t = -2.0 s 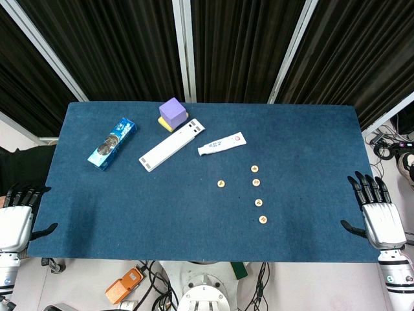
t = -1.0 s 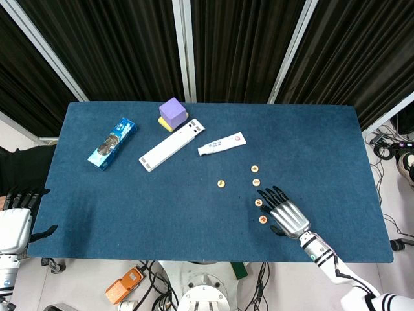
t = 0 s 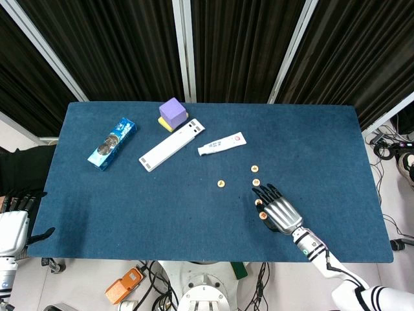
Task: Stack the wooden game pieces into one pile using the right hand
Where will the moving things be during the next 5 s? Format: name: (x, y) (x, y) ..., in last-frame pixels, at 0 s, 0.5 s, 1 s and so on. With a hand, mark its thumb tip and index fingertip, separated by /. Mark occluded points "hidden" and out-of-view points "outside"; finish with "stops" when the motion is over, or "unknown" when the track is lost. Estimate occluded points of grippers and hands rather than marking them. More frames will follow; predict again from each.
round wooden game piece: (263, 216) (260, 201) stops
round wooden game piece: (256, 183) (256, 183) (256, 183) (256, 183) (256, 183) (256, 183) (256, 183) (257, 183) (263, 202) (261, 201) (259, 201)
right robot hand: (265, 220)/(259, 211) (261, 207)/(256, 197) (261, 207)/(256, 197) (261, 205)/(255, 193) (261, 191)/(254, 175) (259, 188)/(253, 175) (257, 187)/(254, 178) (258, 188)/(254, 178) (265, 207)/(260, 197) (262, 207)/(257, 196) (262, 204)/(256, 193)

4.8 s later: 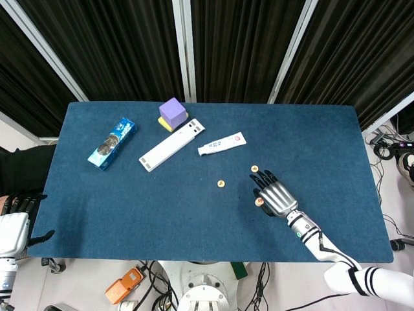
round wooden game piece: (255, 168) (255, 168) (255, 168) (255, 168) (255, 168) (258, 174) (262, 190) (261, 201) stops
right robot hand: (261, 207)/(256, 196) (262, 200)/(256, 188) (262, 182)/(256, 166) (257, 176)/(253, 162) (255, 174)/(252, 163) (258, 179)/(255, 169) (264, 195)/(258, 185) (263, 206)/(257, 196) (262, 206)/(256, 196) (262, 203)/(256, 191) (252, 195)/(244, 179)

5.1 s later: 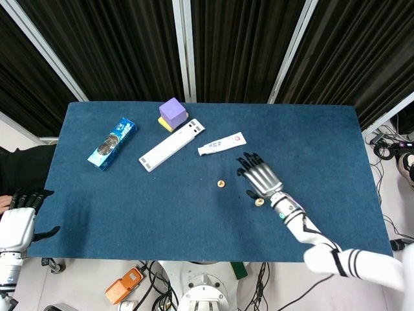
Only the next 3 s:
round wooden game piece: (221, 184) (221, 184) (221, 184) (225, 182) (252, 195) (263, 200) (261, 200)
right robot hand: (248, 192)/(239, 174) (226, 189)/(219, 177) (222, 189)/(217, 179) (225, 187)/(220, 177) (254, 201)/(248, 190) (263, 205)/(259, 195) (263, 205)/(258, 195)

